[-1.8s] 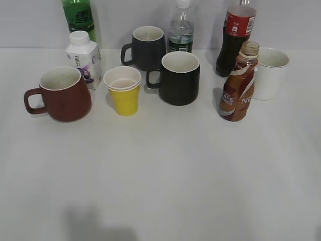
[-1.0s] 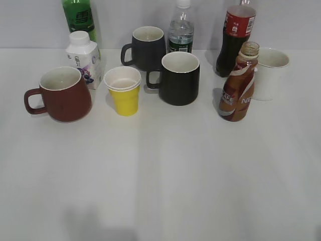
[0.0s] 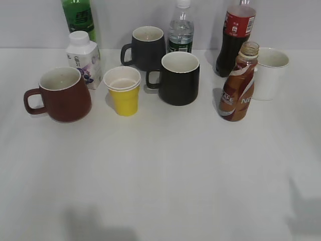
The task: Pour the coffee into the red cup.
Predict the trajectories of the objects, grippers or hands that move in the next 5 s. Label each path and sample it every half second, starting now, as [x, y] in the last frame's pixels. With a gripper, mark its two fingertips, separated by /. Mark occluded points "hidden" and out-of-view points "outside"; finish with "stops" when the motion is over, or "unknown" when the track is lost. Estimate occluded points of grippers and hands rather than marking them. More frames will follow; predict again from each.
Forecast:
red mug: [63, 94] [63, 94] [63, 94] [63, 94] [63, 94] [64, 94] [56, 94] [48, 93] [43, 93] [79, 107] [104, 121]
brown Nescafe coffee bottle: [239, 84] [239, 84] [239, 84] [239, 84] [239, 84] [239, 84] [238, 84] [238, 84] [237, 83] [233, 82] [230, 74]
robot's left gripper: outside outside outside/[12, 113] [8, 107]/[25, 108] [17, 105]/[33, 107] [28, 99]/[43, 101] [40, 91]/[48, 92] [35, 95]/[39, 96] [12, 81]/[17, 82] [49, 81]/[53, 83] [83, 97]/[87, 99]
robot's right gripper: outside outside [292, 82]/outside [288, 75]/outside [286, 78]/[320, 73] [284, 82]/[318, 76] [281, 82]/[315, 76] [243, 92]/[273, 83] [224, 98]/[251, 90] [213, 95]/[238, 89] [210, 93]/[231, 88]

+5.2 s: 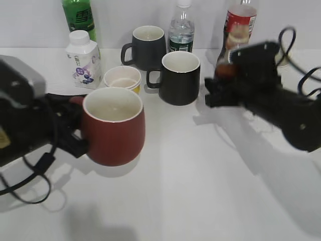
red mug: [111, 126] [140, 116] [152, 115] [154, 116] [157, 120] [159, 124] [160, 128] [160, 132] [160, 132] [160, 131] [160, 128]
brown Nescafe coffee bottle: [229, 69] [200, 39] [194, 49] [191, 52] [187, 57] [186, 60] [186, 61] [186, 59] [186, 55] [186, 54] [186, 53]
robot's left gripper: [93, 102]/[96, 104] [123, 92]/[126, 95] [136, 89]/[139, 92] [139, 88]/[141, 91] [143, 92]/[145, 95] [144, 93]/[146, 96] [146, 96]/[148, 99] [148, 99]/[150, 102] [148, 99]/[150, 102] [148, 99]/[150, 102] [146, 96]/[148, 99]
robot's right gripper: [208, 80]/[230, 72] [180, 52]/[198, 31] [175, 62]/[185, 34] [176, 65]/[182, 36] [178, 65]/[180, 36] [179, 64]/[178, 36] [179, 62]/[177, 34] [179, 59]/[176, 31] [180, 52]/[178, 25] [180, 49]/[178, 22] [180, 48]/[177, 20]

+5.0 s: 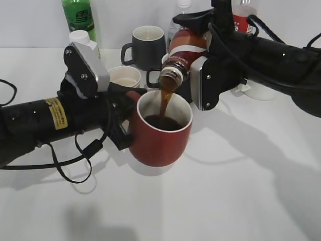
red mug: [160, 128] [161, 122] [158, 113] [155, 106] [135, 96] [84, 77] [54, 78] [68, 94] [73, 100] stops
brown Nescafe coffee bottle: [186, 53] [186, 51] [189, 53] [192, 50] [202, 35] [227, 27] [244, 51] [243, 61] [237, 78] [230, 85] [229, 85]
robot's left gripper: [146, 96]/[148, 99] [147, 90]/[149, 93] [144, 83]/[146, 85] [143, 77]/[146, 80] [120, 76]/[123, 78] [52, 53]/[56, 55] [22, 72]/[25, 73] [46, 94]/[49, 95] [44, 91]/[57, 94] [31, 105]/[48, 108] [12, 117]/[30, 118]
robot's right gripper: [180, 48]/[177, 20] [180, 52]/[181, 23] [183, 62]/[183, 34] [184, 62]/[191, 34] [182, 51]/[199, 28] [204, 29]/[227, 22] [221, 70]/[245, 66] [220, 79]/[243, 74] [217, 93]/[239, 88] [206, 101]/[234, 93] [229, 122]/[259, 116]

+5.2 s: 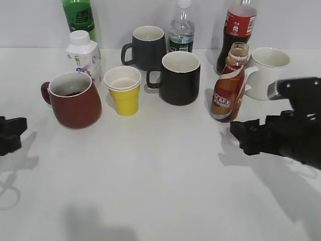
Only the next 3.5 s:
robot's left gripper: [3, 121]/[22, 122] outside outside stops
robot's right gripper: [235, 127]/[266, 121] [280, 164]/[309, 152] outside stops

